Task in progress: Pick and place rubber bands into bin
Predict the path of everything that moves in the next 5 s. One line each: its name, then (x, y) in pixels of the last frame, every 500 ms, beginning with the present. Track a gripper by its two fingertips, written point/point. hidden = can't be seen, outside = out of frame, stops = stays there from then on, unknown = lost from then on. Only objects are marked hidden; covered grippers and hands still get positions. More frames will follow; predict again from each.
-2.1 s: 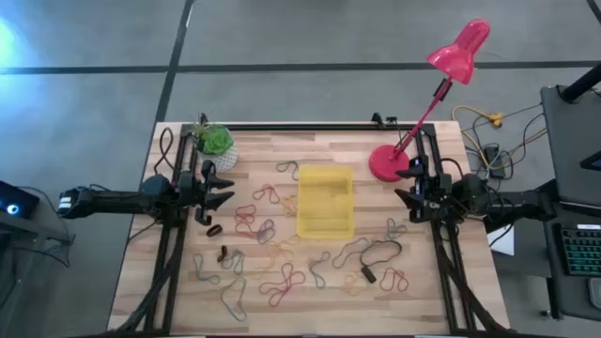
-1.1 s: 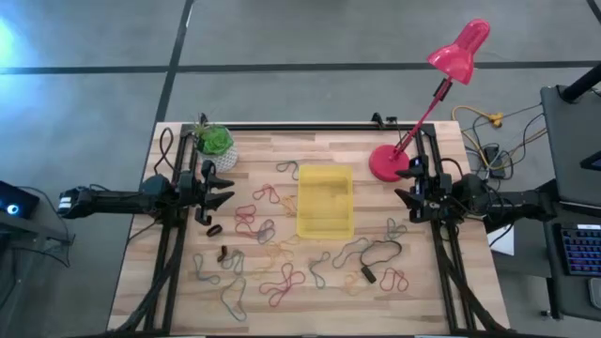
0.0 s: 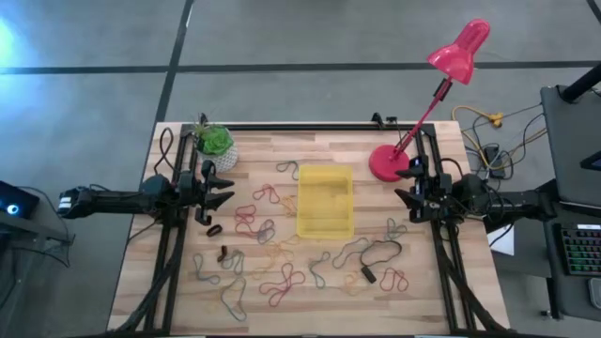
robot's left gripper: (241, 187)/(240, 195) (228, 177)/(225, 184) (204, 173)/(197, 179) (230, 177)/(226, 182) (241, 180)/(238, 183) (265, 197)/(263, 203) (267, 233)/(265, 239) (256, 241)/(255, 246) (254, 225)/(255, 231) (256, 192)/(260, 198) (268, 180)/(271, 186)
robot's right gripper: (393, 188)/(393, 173) (403, 172)/(395, 167) (395, 166)/(389, 164) (388, 173)/(383, 168) (377, 185)/(374, 173) (376, 189)/(372, 177) (389, 211)/(385, 203) (393, 229)/(392, 221) (389, 210)/(390, 202) (382, 212)/(384, 204) (376, 215)/(379, 208)

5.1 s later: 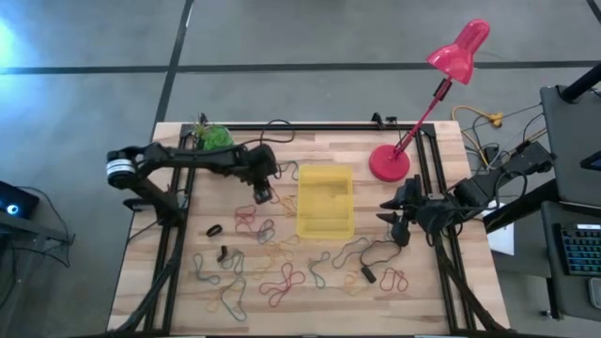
red rubber band: (267, 193) (267, 193) (267, 193) (267, 194) (271, 191) (276, 180) (285, 169) (308, 180) (319, 189) (321, 197) (323, 201)
robot's left gripper: (267, 179)/(269, 185) (266, 180)/(267, 187) (268, 182)/(268, 189) (265, 193)/(266, 198) (267, 193)/(267, 193) (271, 180)/(271, 180) (282, 159)/(282, 159) (310, 169)/(310, 169) (319, 185)/(319, 185) (312, 184)/(313, 191) (301, 181)/(302, 188)
robot's right gripper: (376, 215)/(379, 207) (376, 216)/(379, 206) (375, 216)/(379, 206) (375, 216)/(378, 207) (375, 215)/(378, 207) (376, 214)/(378, 208) (376, 211)/(378, 205) (376, 211)/(378, 205) (376, 215)/(379, 208) (396, 235)/(397, 226) (386, 247)/(386, 239)

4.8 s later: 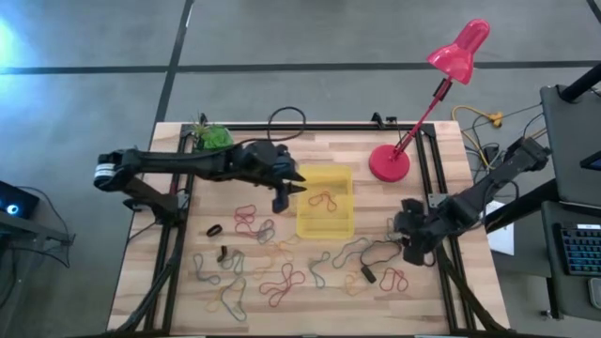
long black rubber band: (380, 253) (380, 253) (380, 253) (380, 253) (380, 253) (377, 227) (338, 197) (325, 192) (319, 200) (313, 192) (313, 192)
robot's left gripper: (305, 180)/(306, 187) (298, 185)/(299, 192) (296, 195)/(296, 202) (294, 200)/(294, 207) (291, 198)/(291, 206) (289, 201)/(289, 208) (284, 204)/(284, 211) (275, 212)/(276, 219) (275, 217)/(276, 223) (242, 220)/(243, 227) (221, 228)/(224, 234)
robot's right gripper: (393, 242)/(393, 233) (381, 249)/(381, 241) (376, 248)/(377, 241) (378, 245)/(378, 244) (379, 242)/(379, 242) (372, 217)/(372, 217) (339, 186)/(339, 186) (327, 180)/(327, 180) (323, 194)/(324, 189) (334, 196)/(335, 186) (359, 211)/(359, 203)

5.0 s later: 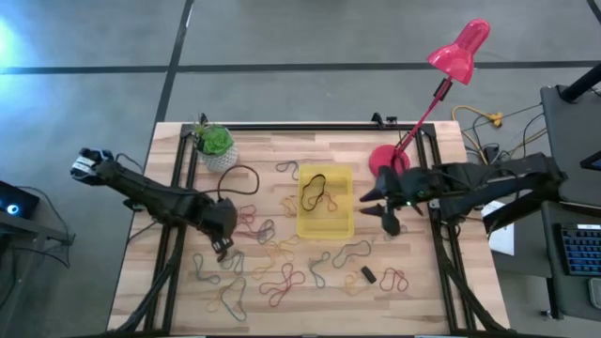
short wide black rubber band: hidden hidden (214, 230) (214, 230) (215, 229) (222, 227) (244, 215) (285, 201) (316, 194) (319, 191) (322, 197)
robot's left gripper: (221, 228)/(224, 234) (215, 229)/(217, 235) (212, 228)/(215, 234) (213, 230)/(216, 235) (214, 232)/(216, 236) (220, 234)/(220, 234) (240, 222)/(240, 222) (289, 205)/(289, 205) (317, 194)/(317, 194) (318, 191)/(318, 192) (312, 195)/(312, 199)
robot's right gripper: (359, 211)/(359, 203) (366, 216)/(366, 208) (365, 215)/(366, 207) (365, 212)/(365, 205) (364, 212)/(365, 205) (364, 210)/(364, 203) (364, 208)/(364, 202) (361, 206)/(362, 201) (362, 207)/(362, 202) (362, 209)/(362, 204) (374, 242)/(374, 237)

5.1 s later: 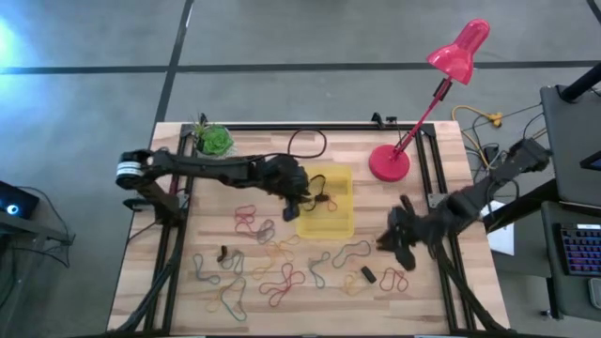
robot's left gripper: (310, 196)/(310, 200) (294, 192)/(295, 197) stops
robot's right gripper: (376, 250)/(376, 245) (372, 273)/(374, 268) (369, 281)/(373, 271) (367, 278)/(372, 268) (367, 275)/(369, 270) (367, 273)/(367, 273) (367, 275)/(369, 272) (367, 276)/(369, 271) (368, 278)/(370, 272) (368, 283)/(370, 276) (368, 283)/(370, 276)

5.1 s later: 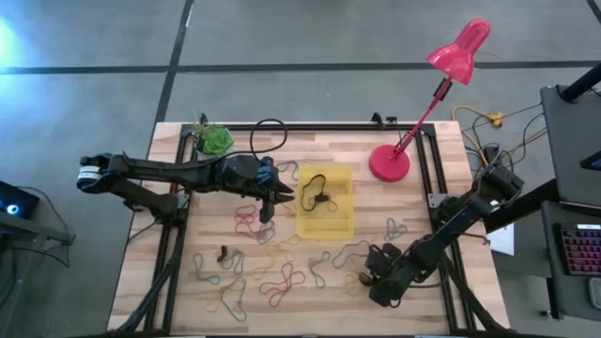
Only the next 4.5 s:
short wide black rubber band: (365, 280) (367, 281) (361, 263) (344, 212) (338, 198) (336, 195) stops
robot's left gripper: (294, 192)/(294, 197) (294, 192)/(294, 197) (294, 193)/(294, 197) (294, 195)/(295, 200) (294, 197)/(295, 202) (294, 197)/(295, 202) (285, 207)/(286, 212) (259, 226)/(259, 230) (231, 237)/(233, 241) (222, 246)/(226, 248)
robot's right gripper: (368, 282)/(370, 275) (369, 279)/(369, 279) (364, 266)/(364, 266) (345, 205)/(345, 205) (339, 185)/(339, 185) (334, 188)/(336, 184) (335, 195)/(336, 188) (347, 221)/(347, 214) (357, 242)/(357, 236) (359, 241)/(359, 232)

